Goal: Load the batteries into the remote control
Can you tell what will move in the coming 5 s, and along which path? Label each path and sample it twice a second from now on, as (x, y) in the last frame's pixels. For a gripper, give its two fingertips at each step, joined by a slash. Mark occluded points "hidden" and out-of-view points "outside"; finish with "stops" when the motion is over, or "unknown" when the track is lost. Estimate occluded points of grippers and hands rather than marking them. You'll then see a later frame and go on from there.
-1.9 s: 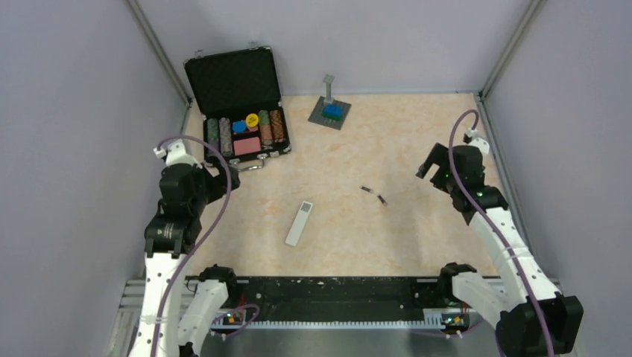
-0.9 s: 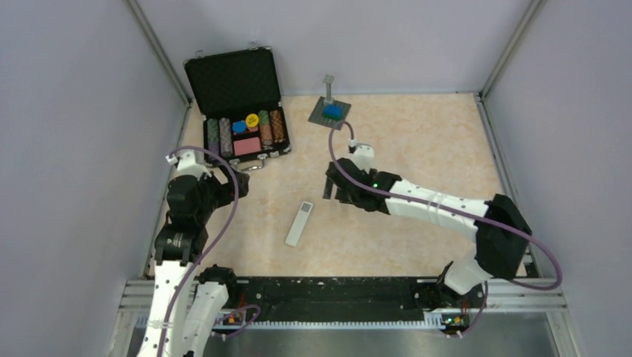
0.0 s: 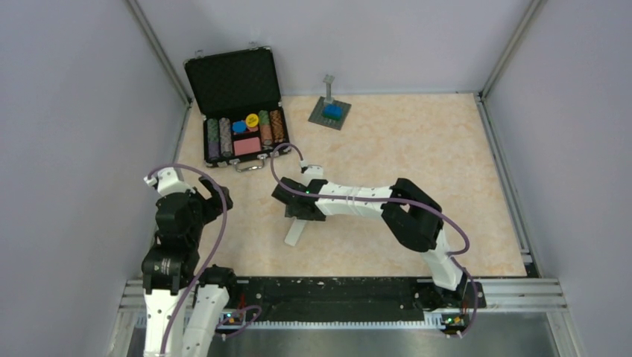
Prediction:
white remote control: (299, 223) (300, 224) (305, 209) (302, 184) (289, 168) (283, 167) (287, 171) (289, 174) (288, 166) (286, 159) (286, 160)
white battery cover: hidden hidden hidden (303, 190) (294, 189) (287, 189) (292, 193) (295, 196) (295, 187) (294, 178) (293, 180)
robot's left gripper: (198, 203)/(225, 188) (192, 205)/(220, 189) (205, 203)/(232, 189) (250, 183)/(269, 181) (286, 174)/(291, 177) (302, 172)/(306, 176) (302, 169)/(304, 172) (304, 172)/(306, 174) (303, 165)/(306, 168) (300, 155)/(303, 157) (298, 156)/(302, 157)
robot's right gripper: (295, 212)/(315, 214) (298, 213)/(309, 213) (298, 209)/(307, 207) (302, 163)/(311, 161) (278, 154)/(285, 150) (273, 152)/(279, 149) (277, 160)/(283, 156) (276, 160)/(292, 152) (305, 162)/(322, 155) (292, 189)/(307, 172) (287, 181)/(293, 174)

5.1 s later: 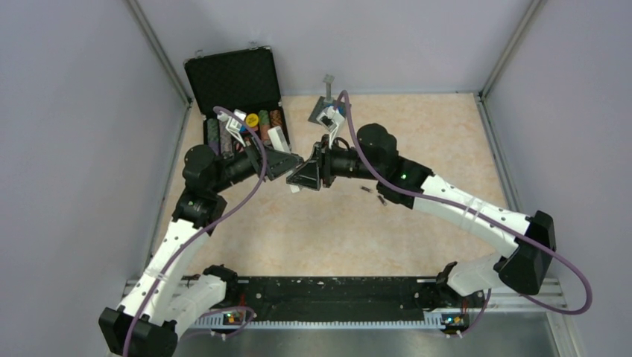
white remote control: (286, 160) (285, 165) (286, 170) (287, 174) (288, 177) (289, 178) (289, 166) (288, 161) (286, 162) (283, 167) (284, 170)
white battery cover: (293, 180) (292, 184) (293, 186) (294, 188) (296, 191) (298, 192) (302, 181) (305, 175) (303, 175) (299, 177) (300, 179)
robot's left gripper: (298, 156)/(302, 157) (289, 155)/(301, 152) (277, 170)/(289, 161) (285, 170)/(292, 164) (290, 174)/(295, 169) (291, 173)/(294, 170) (290, 158)/(293, 155) (288, 152)/(290, 149) (285, 155)/(286, 150) (279, 160)/(280, 155) (279, 162)/(280, 157)
robot's right gripper: (287, 179)/(291, 174) (287, 184)/(293, 178) (296, 192)/(303, 186) (295, 193)/(302, 186) (293, 193)/(300, 186) (289, 195)/(311, 181) (301, 175)/(317, 185) (294, 160)/(298, 175) (294, 166)/(297, 175) (297, 174)/(298, 178) (298, 175)/(300, 179)

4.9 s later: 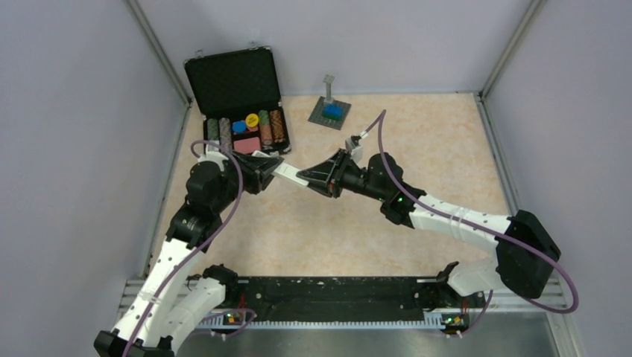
white remote control: (283, 170) (285, 170) (282, 162) (279, 155) (280, 157) (282, 161) (284, 164) (285, 165) (285, 166) (281, 166) (279, 165)
white battery cover: (300, 179) (302, 179) (300, 171) (297, 163) (298, 168) (299, 172) (301, 174) (302, 176) (306, 179) (310, 183) (311, 186)
robot's left gripper: (279, 162)/(280, 157) (280, 162)/(281, 157) (286, 161)/(287, 156) (278, 148)/(278, 143) (278, 149)/(278, 144) (280, 152)/(280, 147) (281, 156)/(281, 152) (284, 157)/(284, 152) (284, 160)/(284, 155) (279, 157)/(280, 153) (275, 158)/(276, 154)
robot's right gripper: (298, 175)/(300, 179) (300, 176)/(301, 179) (305, 176)/(306, 180) (294, 168)/(297, 182) (290, 159)/(292, 172) (289, 161)/(290, 171) (292, 167)/(292, 170) (294, 170)/(294, 173) (299, 173)/(299, 176) (301, 174)/(301, 177) (302, 180)/(304, 185)

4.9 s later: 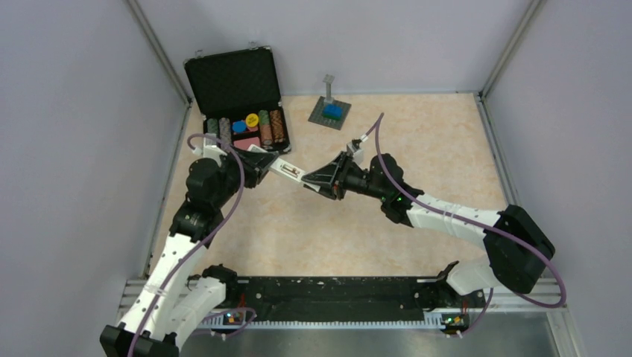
white remote control: (278, 165) (281, 169) (279, 172) (282, 183) (283, 193) (283, 193) (267, 181) hidden hidden (226, 187) (269, 189)
white battery cover: (311, 185) (312, 188) (305, 182) (318, 195) (328, 208) stops
robot's left gripper: (275, 157)/(276, 153) (279, 161)/(282, 158) (279, 165)/(283, 163) (281, 173)/(285, 172) (287, 182)/(290, 184) (289, 184)/(292, 186) (268, 173)/(273, 173) (223, 175)/(229, 174) (200, 172)/(206, 172) (212, 178)/(218, 178) (269, 179)/(276, 179)
robot's right gripper: (302, 179)/(304, 184) (304, 186)/(305, 187) (302, 180)/(302, 180) (317, 185)/(317, 186) (325, 206)/(325, 207) (319, 204)/(331, 208) (337, 200)/(359, 202) (352, 192)/(375, 192) (360, 188)/(382, 189) (360, 185)/(383, 186) (361, 180)/(379, 180)

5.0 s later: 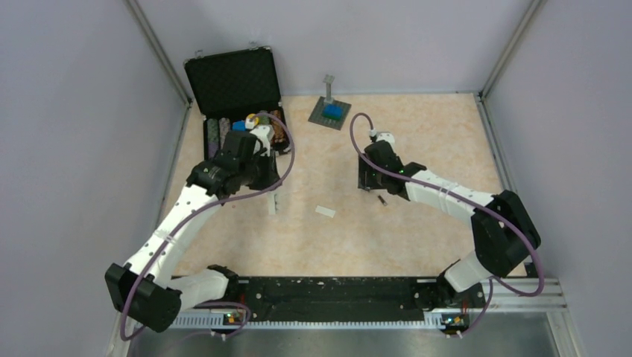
white remote control: (273, 189) (294, 191) (295, 193) (295, 193) (294, 193) (294, 193) (293, 190) (292, 185) (290, 180) (285, 182) (280, 184)
small black battery: (366, 188) hidden hidden (367, 191) (368, 192) (368, 192) (370, 198) (372, 209) (375, 220) stops
robot's left gripper: (274, 181)/(280, 182) (299, 183)/(303, 185) (302, 186)/(306, 189) (302, 186)/(305, 189) (301, 185)/(305, 187) (300, 186)/(304, 188) (297, 185)/(301, 188) (293, 175)/(298, 177) (293, 170)/(297, 172) (292, 176)/(296, 178) (287, 177)/(292, 180)
robot's right gripper: (361, 180)/(379, 179) (358, 195)/(375, 191) (363, 188)/(369, 186) (365, 188)/(367, 187) (364, 191)/(377, 189) (366, 193)/(374, 192) (369, 194)/(370, 194) (372, 208)/(372, 209) (377, 222)/(377, 222) (371, 206)/(381, 227) (360, 196)/(379, 196)

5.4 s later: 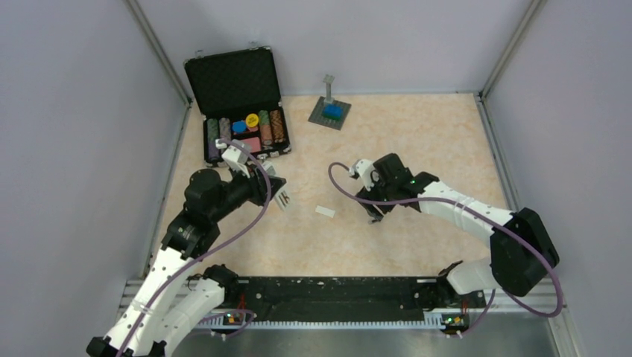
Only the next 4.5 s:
white remote control: (275, 186) (271, 185) (267, 184) (265, 186) (267, 187) (278, 189) (304, 181) (310, 169) stops
small black battery: (375, 220) hidden hidden hidden hidden hidden (354, 164) (330, 167) (319, 175) (318, 178)
robot's left gripper: (279, 177)/(284, 179) (271, 176)/(277, 177) (268, 177)/(273, 179) (267, 178)/(272, 180) (266, 178)/(272, 180) (281, 179)/(286, 181) (311, 173)/(313, 175) (318, 157)/(319, 158) stops
robot's right gripper: (369, 213)/(381, 198) (370, 227)/(375, 213) (372, 223)/(376, 210) (373, 220)/(376, 214) (372, 216)/(372, 216) (358, 184)/(358, 184) (354, 163)/(355, 163) (324, 160)/(324, 160) (317, 178)/(317, 177) (317, 177)/(318, 176)

